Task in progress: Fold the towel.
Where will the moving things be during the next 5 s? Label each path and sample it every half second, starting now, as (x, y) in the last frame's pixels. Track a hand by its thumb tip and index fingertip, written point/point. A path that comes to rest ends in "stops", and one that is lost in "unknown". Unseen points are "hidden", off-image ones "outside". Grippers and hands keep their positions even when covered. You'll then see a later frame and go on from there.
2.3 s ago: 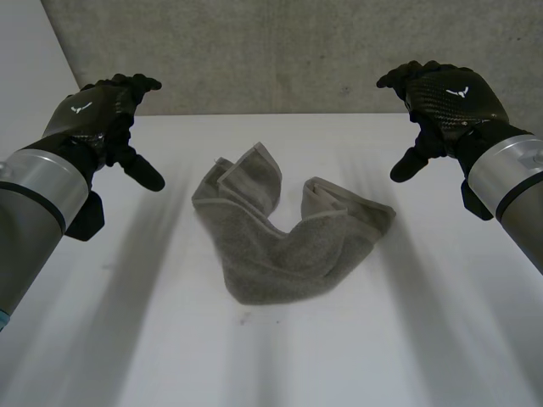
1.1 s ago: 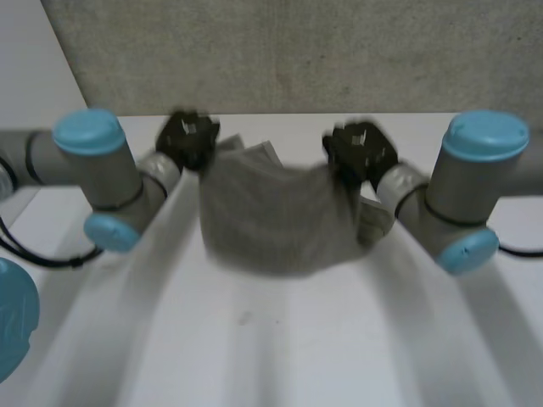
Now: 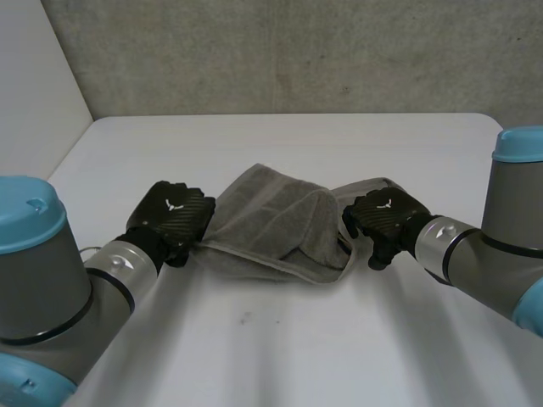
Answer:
gray towel: (284, 227) (277, 193) (272, 180) (275, 236) (269, 219) (270, 218) (276, 228) (276, 228) (276, 225) (274, 228) (273, 231)
left robot hand: (192, 250)/(206, 229) (179, 162)/(191, 143) (172, 106)/(181, 89) (183, 170)/(192, 155) (186, 205)/(192, 190) (186, 221)/(191, 206) (184, 226)/(191, 209) (183, 229)/(189, 213) (181, 220)/(188, 204) stops
right robot hand: (374, 266)/(353, 236) (380, 185)/(362, 158) (379, 127)/(364, 105) (355, 169)/(344, 152) (351, 220)/(330, 197) (354, 231)/(323, 202) (361, 215)/(321, 181) (336, 230)/(305, 208) (349, 194)/(315, 169) (339, 214)/(302, 181) (326, 235)/(292, 204)

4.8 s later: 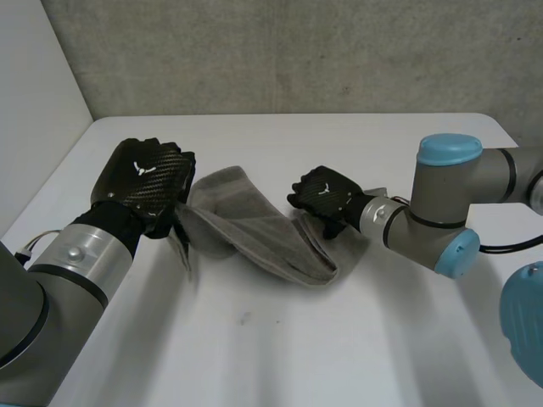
gray towel: (273, 231) (273, 231) (266, 218) (262, 190) (281, 165) (281, 130) (287, 187) (290, 203) (289, 207) stops
left robot hand: (177, 220)/(185, 203) (177, 219)/(185, 203) (161, 193)/(168, 176) (140, 138)/(147, 120) (145, 96)/(154, 81) (152, 144)/(162, 130) (160, 238)/(183, 202) (170, 260)/(196, 218) (165, 255)/(190, 216) (160, 262)/(191, 219) (183, 261)/(207, 230)
right robot hand: (328, 236)/(290, 199) (324, 234)/(295, 208) (353, 190)/(330, 169) (408, 109)/(392, 90) (436, 70)/(420, 49) (422, 116)/(406, 91) (428, 203)/(416, 185) (438, 216)/(432, 199) (445, 221)/(438, 205) (453, 228)/(443, 214) (452, 226)/(443, 211)

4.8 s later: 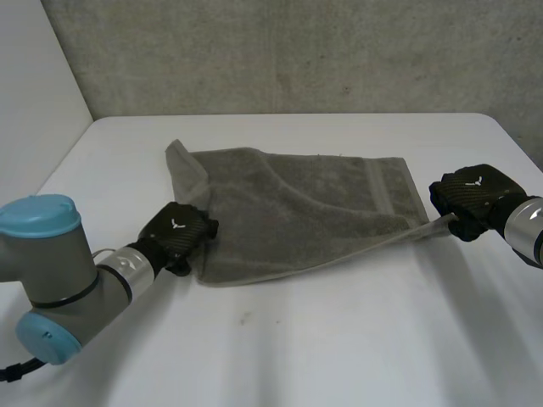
gray towel: (288, 214) (293, 206) (295, 240) (302, 170) (296, 107) (279, 218) (288, 222) (288, 224) (291, 213) (290, 231) (291, 228)
left robot hand: (186, 271)/(214, 232) (180, 247)/(198, 226) (158, 257)/(183, 231) (144, 263)/(174, 235) outside (154, 277)/(179, 245) (142, 292)/(171, 253) (144, 280)/(167, 250) (102, 227)/(122, 204) (87, 240)/(114, 215) (121, 231)/(147, 207)
right robot hand: (451, 227)/(442, 212) (454, 224)/(445, 209) (452, 242)/(432, 221) (451, 253)/(424, 228) outside (425, 234)/(410, 212) (450, 246)/(437, 230) (447, 248)/(435, 232) (472, 227)/(458, 213) (481, 228)/(460, 210) (455, 195)/(435, 174)

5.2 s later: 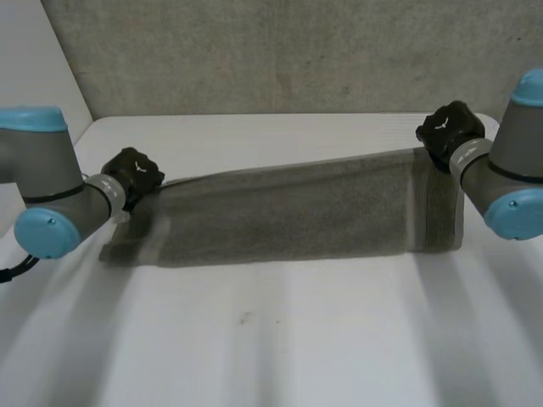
gray towel: (293, 214) (290, 217) (287, 221) (288, 224) (305, 226) (338, 230) (291, 232) (291, 232) (281, 234) (267, 236) (260, 237)
left robot hand: (138, 204)/(160, 183) (137, 209)/(162, 172) (136, 215)/(164, 161) (137, 221)/(166, 154) (142, 232)/(171, 163) (138, 230)/(169, 155) (143, 227)/(175, 153) (219, 251)/(248, 181) (233, 241)/(258, 169) (232, 222)/(251, 147) (232, 211)/(247, 134)
right robot hand: (441, 166)/(425, 145) (443, 193)/(424, 163) (444, 221)/(424, 180) (451, 238)/(431, 195) (480, 216)/(469, 198) (436, 195)/(417, 168) (229, 252)/(193, 209) (351, 265)/(334, 231) (354, 253)/(338, 210) (328, 236)/(308, 177) (312, 226)/(290, 158)

